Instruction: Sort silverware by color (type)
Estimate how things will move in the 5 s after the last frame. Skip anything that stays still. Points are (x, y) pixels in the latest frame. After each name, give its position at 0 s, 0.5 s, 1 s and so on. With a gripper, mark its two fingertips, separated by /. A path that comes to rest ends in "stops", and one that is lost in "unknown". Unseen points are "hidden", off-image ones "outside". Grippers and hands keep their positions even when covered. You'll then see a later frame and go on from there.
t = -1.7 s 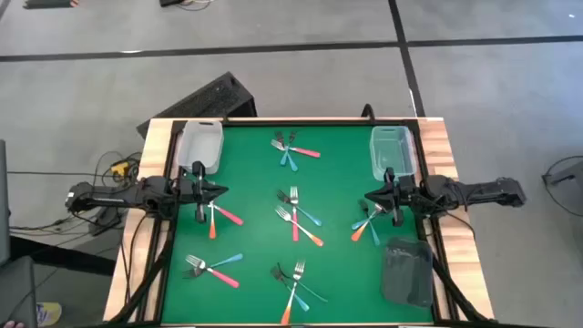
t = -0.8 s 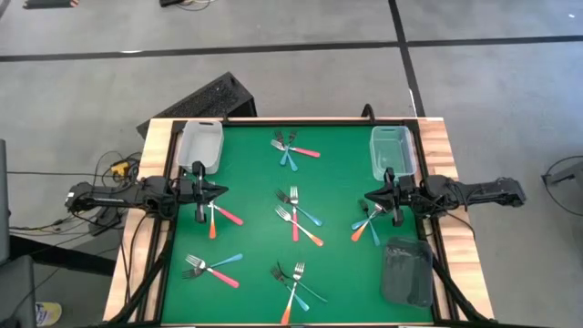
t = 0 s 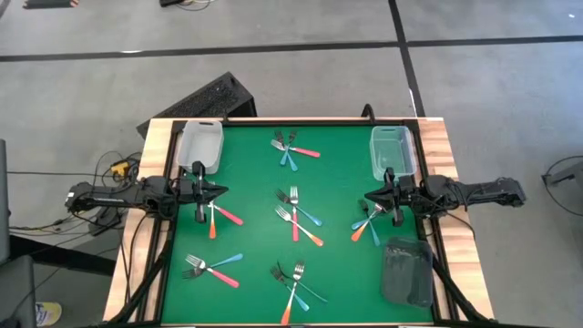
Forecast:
blue-handled dark fork: (370, 222) (370, 222) (370, 222) (370, 222) (370, 222) (370, 222) (367, 207) (368, 172) (373, 159) (379, 153) (384, 149)
robot's left gripper: (229, 190)/(229, 190) (228, 185)/(228, 185) (228, 184)/(228, 184) (228, 189)/(228, 189) (228, 186)/(228, 186) (231, 185)/(231, 185) (225, 169)/(225, 170) stops
robot's right gripper: (366, 196)/(365, 195) (368, 184)/(368, 182) (364, 173)/(364, 172) (357, 188)/(359, 186) (362, 207)/(370, 202) (364, 214)/(371, 209) (355, 205)/(356, 204) (350, 170)/(350, 170) (382, 128)/(383, 128) (385, 145)/(389, 143) (356, 157)/(362, 153)

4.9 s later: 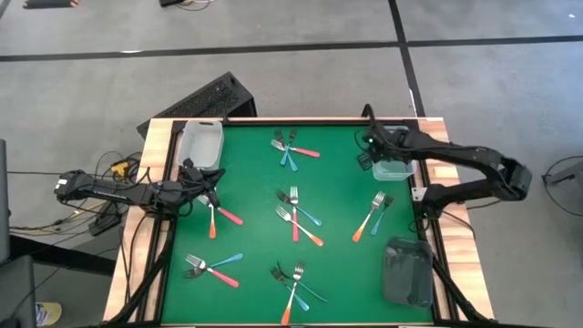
orange-handled silver fork: (368, 217) (368, 217) (368, 217) (368, 217) (368, 217) (368, 217) (368, 217) (369, 217) (365, 216) (331, 206) (285, 197)
robot's left gripper: (226, 171)/(226, 171) (226, 172)/(226, 172) (217, 159)/(217, 159) (223, 169)/(223, 169) (226, 174)/(226, 174) (228, 178)/(228, 178) (227, 176)/(227, 176) (227, 177)/(227, 177) (227, 177)/(227, 177) (231, 184)/(231, 184) (235, 185)/(236, 192)
robot's right gripper: (368, 152)/(374, 149) (331, 185)/(336, 180) (336, 177)/(342, 173) (355, 185)/(360, 181) (321, 203)/(324, 199) (358, 214)/(363, 211) (370, 213)/(370, 207) (375, 216)/(372, 210) (372, 216)/(370, 212) (331, 210)/(332, 209) (276, 194)/(276, 193)

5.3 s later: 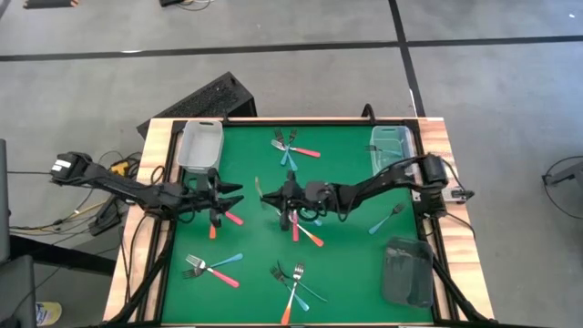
orange-handled silver fork: (270, 200) (258, 202) (244, 183) (210, 147) (200, 138) (204, 142) (205, 143) stops
robot's left gripper: (243, 188)/(244, 197) (258, 190)/(259, 198) (255, 182)/(256, 183) (213, 139)/(213, 139) (202, 134)/(204, 135) (203, 137)/(206, 138) (205, 137)/(209, 139) (242, 162)/(245, 166) (248, 181)/(250, 186) (261, 184)/(263, 188) (259, 195)/(260, 200)
robot's right gripper: (261, 200)/(261, 199) (255, 202)/(255, 201) (259, 205)/(259, 201) (271, 206)/(272, 199) (271, 211)/(272, 204) (278, 209)/(280, 202) (301, 199)/(305, 194) (325, 208)/(329, 203) (314, 223)/(317, 219) (302, 217)/(305, 212) (300, 214)/(303, 208)

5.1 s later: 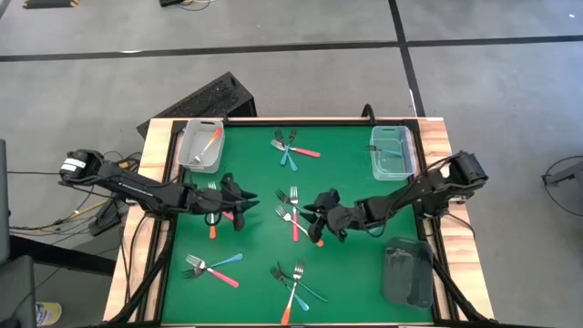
orange-handled silver fork: (300, 226) (300, 226) (300, 226) (300, 226) (300, 226) (302, 224) (302, 221) (294, 221) (292, 222) (281, 205) (251, 162)
robot's left gripper: (258, 196)/(259, 201) (249, 191)/(252, 195) (247, 174)/(250, 178) (252, 187)/(255, 191) (258, 192)/(260, 196) (261, 194)/(263, 199) (267, 195)/(268, 201) (281, 208)/(280, 215) (286, 211)/(285, 217) (283, 208)/(283, 208) (243, 164)/(243, 164)
robot's right gripper: (299, 215)/(303, 208) (299, 209)/(304, 202) (299, 205)/(304, 198) (303, 209)/(308, 202) (298, 231)/(302, 223) (301, 230)/(304, 225) (301, 222)/(302, 221) (289, 220)/(289, 220) (287, 221)/(288, 221) (287, 216)/(290, 212) (310, 200)/(317, 192)

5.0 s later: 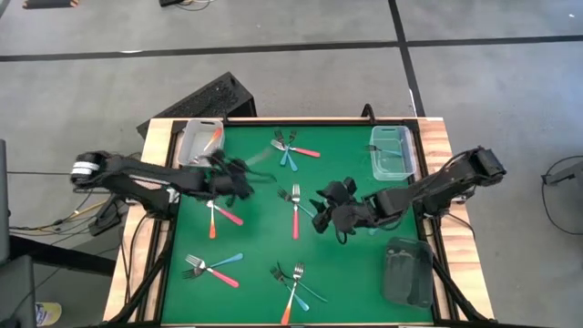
orange-handled silver fork: (251, 162) (207, 128) (209, 138) (213, 140) stops
blue-handled dark fork: (300, 205) (300, 205) (300, 205) (300, 205) (300, 205) (300, 205) (300, 205) (300, 205) (306, 207) (344, 224) (382, 242)
pink-handled silver fork: (295, 211) (295, 211) (295, 211) (295, 211) (295, 211) (295, 211) (295, 211) (295, 211) (300, 211) (305, 212) (310, 213)
robot's left gripper: (243, 164)/(243, 164) (202, 136)/(202, 136) (207, 138)/(214, 140) (238, 163)/(242, 169) (246, 189)/(250, 196) (248, 200)/(250, 207) (250, 198)/(253, 206) (249, 198)/(252, 205) (248, 192)/(251, 199) (246, 180)/(251, 187) (246, 170)/(251, 177)
robot's right gripper: (310, 200)/(317, 192) (312, 201)/(319, 193) (312, 202)/(320, 194) (307, 216)/(314, 208) (302, 220)/(309, 212) (305, 248)/(308, 238) (301, 221)/(306, 213) (301, 211)/(305, 205) (309, 211)/(310, 211) (349, 227)/(350, 227) (388, 243)/(389, 243)

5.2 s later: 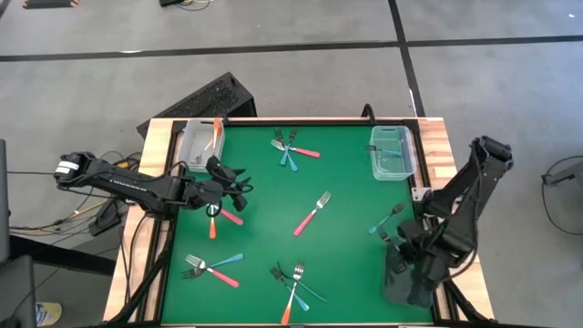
blue-handled dark fork: (397, 249) (394, 210) (392, 171) (390, 147) (390, 146) (390, 147) stops
robot's left gripper: (246, 170)/(251, 176) (247, 169)/(252, 175) (247, 171)/(252, 177) (246, 172)/(250, 179) (244, 172)/(249, 179) (244, 172)/(249, 178) (244, 172)/(249, 179) (248, 180)/(252, 187) (250, 197)/(253, 205) (250, 210)/(251, 219) (240, 198)/(244, 205)
robot's right gripper: (401, 253)/(402, 252) (391, 209)/(392, 209) (387, 159)/(388, 158) (392, 150)/(393, 149) (391, 151)/(392, 151) (393, 150)/(394, 149) (390, 150)/(397, 144) (355, 170)/(362, 165) (323, 221)/(327, 214) (306, 239)/(309, 231) (296, 235)/(300, 227)

